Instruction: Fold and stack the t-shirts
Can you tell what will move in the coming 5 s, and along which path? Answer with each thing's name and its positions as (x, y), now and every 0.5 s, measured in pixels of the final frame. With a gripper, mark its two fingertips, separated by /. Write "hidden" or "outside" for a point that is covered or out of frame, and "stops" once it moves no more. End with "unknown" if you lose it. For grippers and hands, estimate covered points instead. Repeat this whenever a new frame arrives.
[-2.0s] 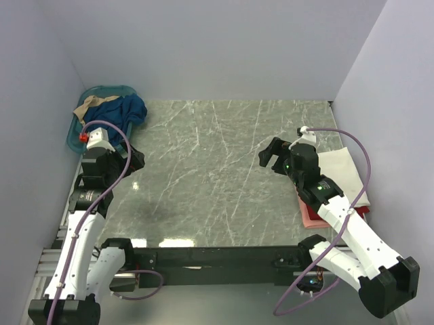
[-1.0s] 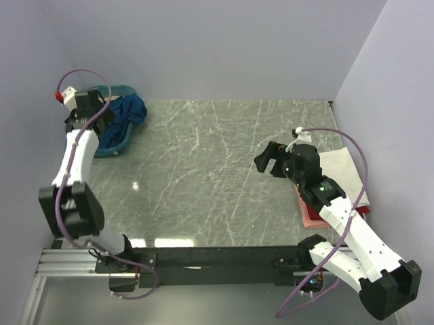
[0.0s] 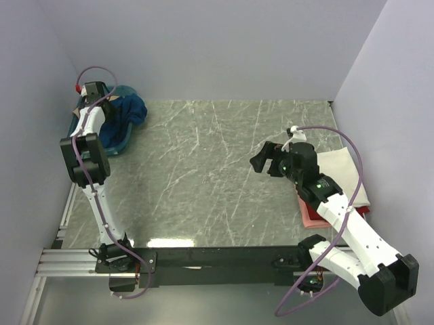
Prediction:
blue t-shirt: (119, 117) (116, 114) (121, 100) (178, 101) (211, 166) (203, 176) (203, 176) (203, 176) (204, 175) (205, 168) (205, 163)
robot's left gripper: (114, 117)/(114, 116) (109, 102)/(109, 102) (102, 48)/(102, 48) (161, 31)/(161, 31) (178, 126)/(182, 124) (153, 172)/(164, 162) (147, 212)/(155, 202) (155, 210)/(158, 206) (157, 200)/(157, 200) (141, 161)/(141, 161) (88, 124)/(88, 124)
robot's right gripper: (252, 159)/(270, 162) (250, 160)/(269, 162) (248, 153)/(267, 156) (248, 147)/(266, 149) (249, 156)/(267, 159) (252, 184)/(268, 188) (257, 197)/(271, 204) (263, 203)/(277, 212) (269, 204)/(272, 206) (274, 158)/(274, 158) (303, 111)/(303, 111)

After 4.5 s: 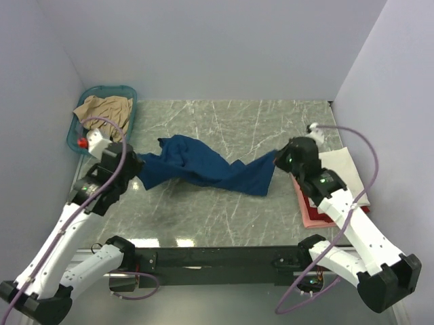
blue t-shirt: (205, 168) (205, 162) (204, 157) (190, 158) (189, 159) (189, 159) (189, 159) (186, 158) (185, 157) (213, 151) (197, 121)
robot's left gripper: (138, 158)/(138, 158) (84, 124)/(84, 124) (93, 105)/(93, 105) (123, 130)/(123, 130) (123, 142)/(123, 142) (123, 141)/(123, 141) (124, 142)/(124, 142) (117, 138)/(117, 138) (90, 115)/(90, 115) (65, 90)/(65, 90) (109, 22)/(109, 22)
robot's right gripper: (275, 154)/(275, 154) (305, 109)/(305, 109) (303, 78)/(303, 78) (266, 118)/(278, 123) (235, 159)/(243, 162) (228, 167)/(236, 170) (228, 168)/(229, 168) (241, 151)/(241, 151) (294, 120)/(294, 120) (331, 98)/(331, 98) (294, 52)/(294, 52)

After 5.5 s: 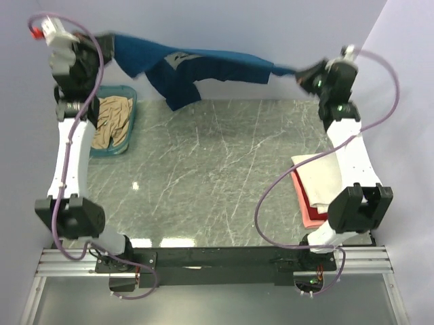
blue t-shirt: (186, 70) (198, 132) (200, 150) (200, 153) stops
robot's left gripper: (111, 34)/(111, 34) (136, 160)/(136, 160) (128, 185)/(128, 185) (134, 199)/(137, 191) (123, 176)/(128, 167) (133, 169)/(135, 166) (133, 167)/(133, 167) (132, 166)/(132, 166) (130, 163)/(130, 163) (128, 161)/(130, 159) (128, 190)/(133, 183)
robot's right gripper: (295, 74)/(295, 74) (277, 165)/(277, 165) (282, 183)/(282, 183) (284, 187)/(285, 188) (234, 176)/(242, 176) (168, 199)/(176, 194) (158, 220)/(166, 212) (161, 217)/(165, 213) (170, 202)/(170, 202) (176, 196)/(176, 196) (185, 196)/(185, 196)

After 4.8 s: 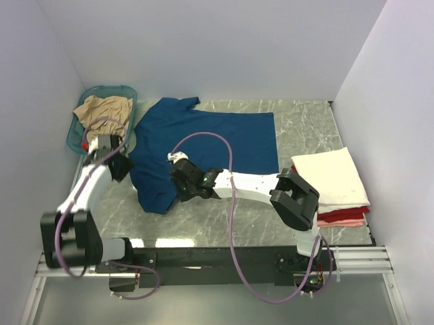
robot's left gripper: (125, 175)/(130, 168) (135, 196)/(139, 189) (147, 206)/(151, 200) (151, 213)/(154, 208) (154, 201)/(154, 201) (152, 191)/(152, 191) (157, 182)/(157, 182) (153, 179)/(162, 171) (153, 195)/(156, 191) (157, 192)/(160, 189) (159, 187)/(164, 183)
robot's right gripper: (180, 195)/(180, 195) (189, 197)/(189, 197) (186, 194)/(186, 194) (186, 195)/(186, 195) (184, 193)/(184, 193) (186, 196)/(186, 196) (185, 192)/(185, 192) (190, 190)/(190, 190) stops

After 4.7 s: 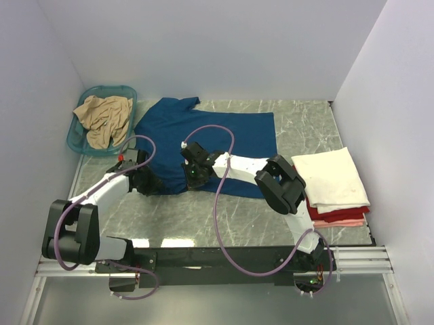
robot's left gripper: (158, 190)/(162, 186) (160, 185)/(164, 181) (160, 180)/(160, 180) (150, 194)/(150, 194) (145, 203)/(145, 203) (142, 187)/(146, 181) (143, 189)/(145, 186) (139, 195)/(141, 191) (130, 201)/(134, 194) (126, 203)/(132, 192) (129, 195)/(131, 192)
robot's right gripper: (188, 188)/(188, 188) (188, 188)/(188, 188) (189, 190)/(189, 190) (192, 201)/(192, 201) (188, 217)/(190, 217) (209, 196)/(216, 195) (267, 184)/(273, 188) (274, 191)/(283, 198) (275, 192)/(283, 199) (273, 197)/(280, 205) (273, 198)/(277, 201)

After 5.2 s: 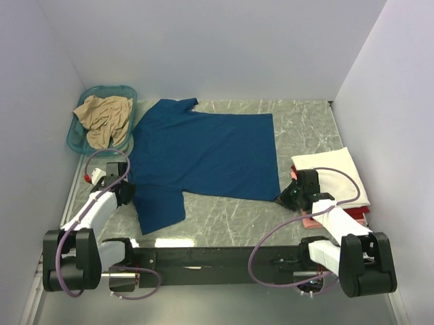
blue t-shirt: (198, 159) (198, 159) (198, 159) (198, 160) (196, 164) (195, 162) (195, 156) (195, 152) stops
robot's left gripper: (131, 194)/(131, 194) (129, 195)/(130, 192) (131, 200)/(137, 189) (134, 194)/(134, 194) (129, 197)/(129, 197) (130, 189)/(130, 189) (135, 164)/(135, 164) (134, 158)/(134, 158) (137, 154)/(137, 154) (139, 154)/(139, 154) (132, 154)/(137, 147)
robot's right gripper: (276, 200)/(276, 200) (277, 197)/(277, 197) (276, 197)/(276, 197) (276, 197)/(276, 197) (281, 198)/(281, 198) (281, 189)/(281, 189) (271, 156)/(271, 156) (273, 153)/(273, 153) (277, 155)/(277, 155) (277, 154)/(277, 154) (272, 144)/(280, 152)

